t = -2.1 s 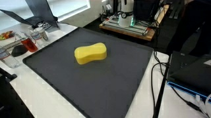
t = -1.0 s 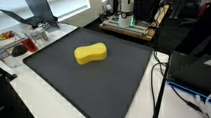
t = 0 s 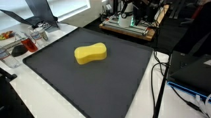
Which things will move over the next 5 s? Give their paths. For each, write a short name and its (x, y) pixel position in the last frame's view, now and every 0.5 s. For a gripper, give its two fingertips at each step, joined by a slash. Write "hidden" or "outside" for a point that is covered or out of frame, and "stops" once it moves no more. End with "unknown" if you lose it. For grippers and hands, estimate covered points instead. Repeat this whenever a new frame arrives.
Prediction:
gripper: (123, 13)/(136, 24) (119, 20)/(129, 35) (105, 24)/(111, 40) (89, 29)/(92, 45) (73, 29)/(80, 43) (62, 31)/(71, 41) (64, 31)/(73, 39) (59, 34)/(69, 42) (59, 39)/(68, 43) (60, 41)/(67, 42) (64, 42)/(68, 42)

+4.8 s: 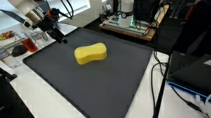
gripper: (62, 42)/(67, 43) (67, 39)/(70, 38) (73, 29)/(74, 28) (84, 27)/(85, 26) (94, 21)/(95, 19) (99, 11)/(104, 8) (101, 10)/(107, 8) (104, 12)/(111, 11) (99, 27)/(105, 29) (92, 41)/(97, 45) (89, 46)/(92, 51)

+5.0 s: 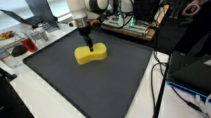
yellow sponge: (91, 53) (90, 53) (90, 52) (87, 41) (87, 13) hidden hidden hidden hidden hidden (89, 11)
gripper: (89, 46)/(92, 51) (90, 50)/(92, 53) (90, 51)/(90, 52) (87, 41)/(88, 41) (87, 10)/(87, 10) outside outside outside outside outside outside

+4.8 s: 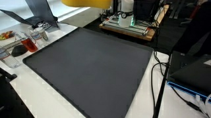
yellow sponge: (87, 0) (91, 27) (94, 50) stops
gripper: outside outside outside outside (92, 1)/(104, 3) (98, 13)/(110, 20) (103, 16)/(114, 24) (106, 18)/(118, 26) (114, 23)/(126, 34) (112, 31)/(122, 43) (93, 36)/(104, 49)

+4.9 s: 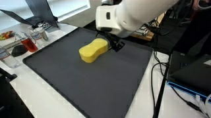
gripper: (98, 36)/(109, 48) (85, 36)/(96, 48) (72, 37)/(83, 46) (72, 35)/(82, 44) (67, 40)/(76, 47) (69, 42)/(77, 46) (72, 40)/(78, 42) (72, 36)/(78, 35) (73, 32)/(77, 30) (78, 31)/(80, 28) (84, 26)/(87, 24)

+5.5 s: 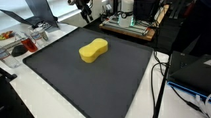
yellow sponge: (93, 50) (93, 50) (93, 50) (93, 50) (93, 50) (93, 50) (93, 50) (93, 51) (92, 49) (89, 40) (87, 30)
gripper: (89, 23)/(92, 20) (91, 23)/(95, 20) (93, 19)/(97, 18) (96, 15)/(104, 14) (96, 26)/(106, 25) (94, 37)/(103, 37) (94, 43)/(102, 43) (96, 45)/(103, 45) (97, 44)/(100, 43) (95, 34)/(96, 33) (93, 19)/(94, 18)

